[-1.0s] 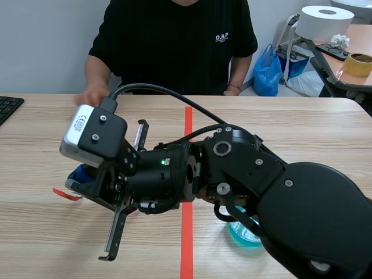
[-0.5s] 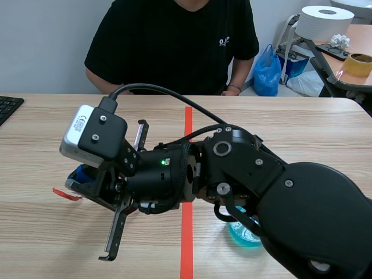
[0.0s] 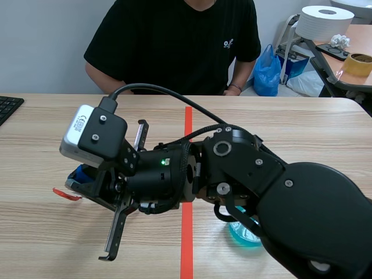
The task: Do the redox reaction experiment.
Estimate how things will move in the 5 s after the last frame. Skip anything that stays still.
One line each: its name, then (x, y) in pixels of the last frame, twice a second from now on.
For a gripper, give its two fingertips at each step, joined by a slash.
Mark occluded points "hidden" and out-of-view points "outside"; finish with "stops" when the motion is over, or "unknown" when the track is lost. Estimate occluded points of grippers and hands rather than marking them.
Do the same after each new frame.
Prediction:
robot's right gripper: (69, 180)/(69, 179) (69, 180)/(69, 179) (37, 153)/(37, 152) outside outside outside outside (43, 101)/(107, 46) (98, 197)/(137, 120) (69, 260)/(107, 175) (49, 221)/(90, 153)

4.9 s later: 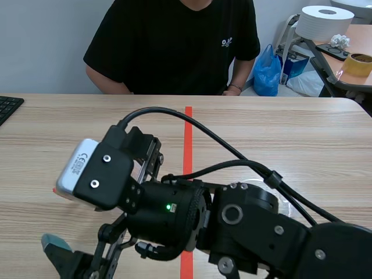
metal strip with red handle: (93, 194) (93, 194) (96, 185) (100, 161) (104, 136) (107, 105) (155, 79) (225, 95) (271, 112) (301, 127) (301, 126)
robot's right gripper: (48, 229)/(91, 157) (52, 200)/(93, 139) (69, 175)/(82, 156) (82, 157)/(82, 157) (79, 111)/(80, 111) (79, 65)/(80, 65) (132, 26)/(133, 26) (218, 63)/(218, 63) (261, 78)/(261, 78) (293, 91)/(293, 91) (293, 90)/(293, 90)

